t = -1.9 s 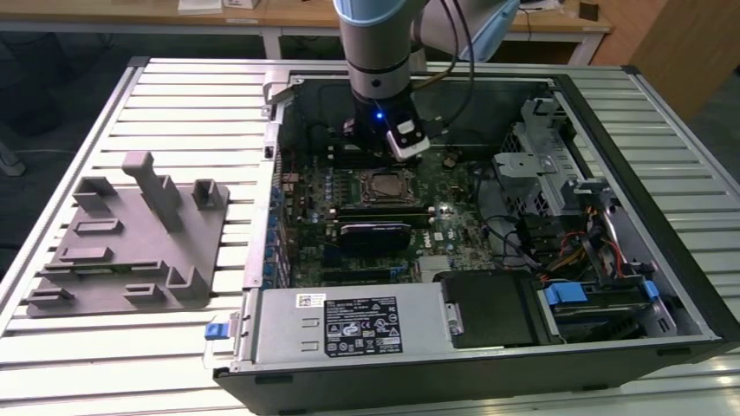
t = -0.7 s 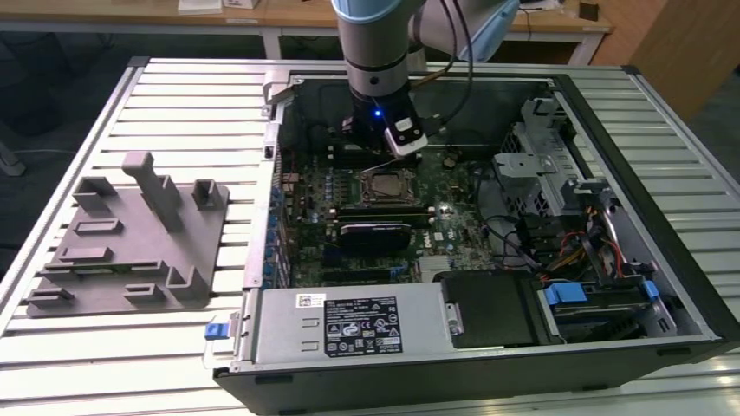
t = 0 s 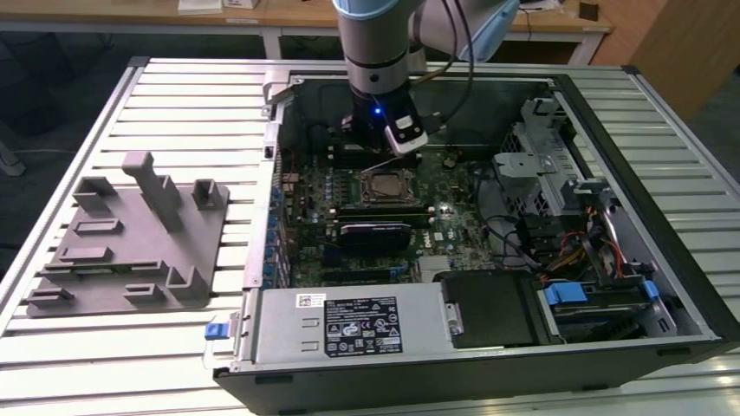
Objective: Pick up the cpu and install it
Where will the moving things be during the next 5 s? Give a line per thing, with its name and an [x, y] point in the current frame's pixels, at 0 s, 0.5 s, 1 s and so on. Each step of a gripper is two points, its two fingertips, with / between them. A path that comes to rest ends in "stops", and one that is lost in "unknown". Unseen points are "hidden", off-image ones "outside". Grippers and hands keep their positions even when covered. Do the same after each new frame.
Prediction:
gripper: [386, 163]/[386, 163] [387, 160]/[386, 160] [387, 158]/[387, 158] [387, 155]/[387, 155] [387, 153]/[387, 153] [388, 152]/[387, 152] [392, 152]/[391, 152] stops

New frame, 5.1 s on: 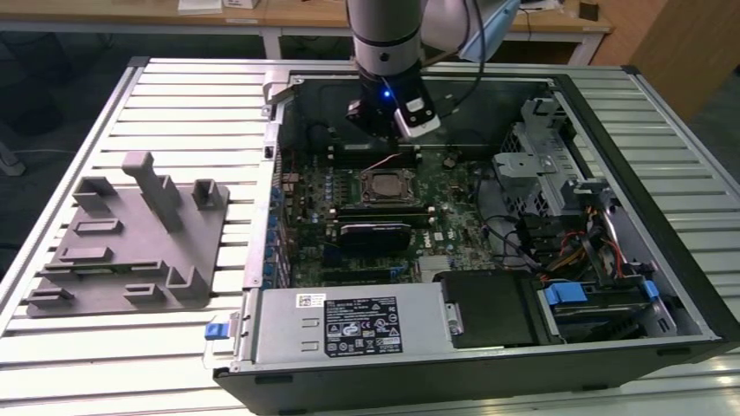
gripper: [394, 152]/[393, 152] [393, 155]/[392, 155] [392, 156]/[392, 156] [390, 157]/[390, 157] [390, 160]/[389, 160] [389, 162]/[389, 162] stops

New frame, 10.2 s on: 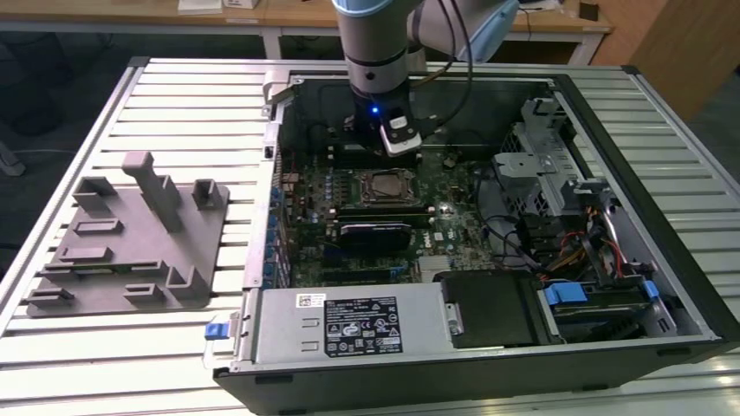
gripper: [389, 166]/[388, 166] [389, 162]/[389, 162] [390, 161]/[389, 161] [390, 165]/[390, 165] [389, 169]/[389, 169] [390, 174]/[389, 174] [389, 179]/[388, 179] stops

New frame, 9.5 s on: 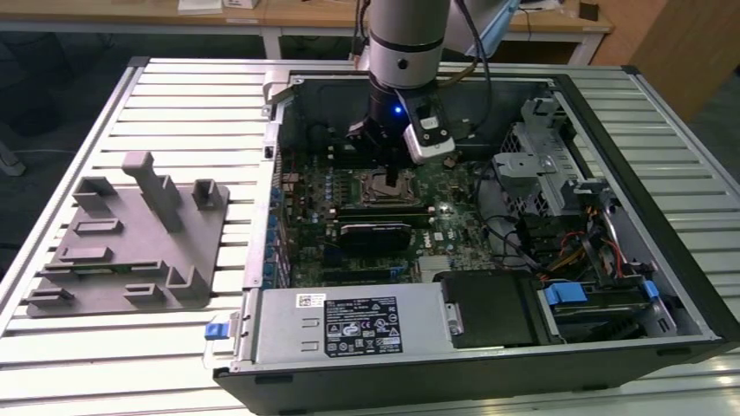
gripper: [392, 185]/[391, 185] [393, 191]/[392, 190] [393, 195]/[393, 195] [393, 197]/[392, 197] [391, 199]/[390, 199] [389, 201]/[388, 201] [387, 202]/[386, 202] [383, 204]/[383, 204] [378, 205]/[377, 205] stops

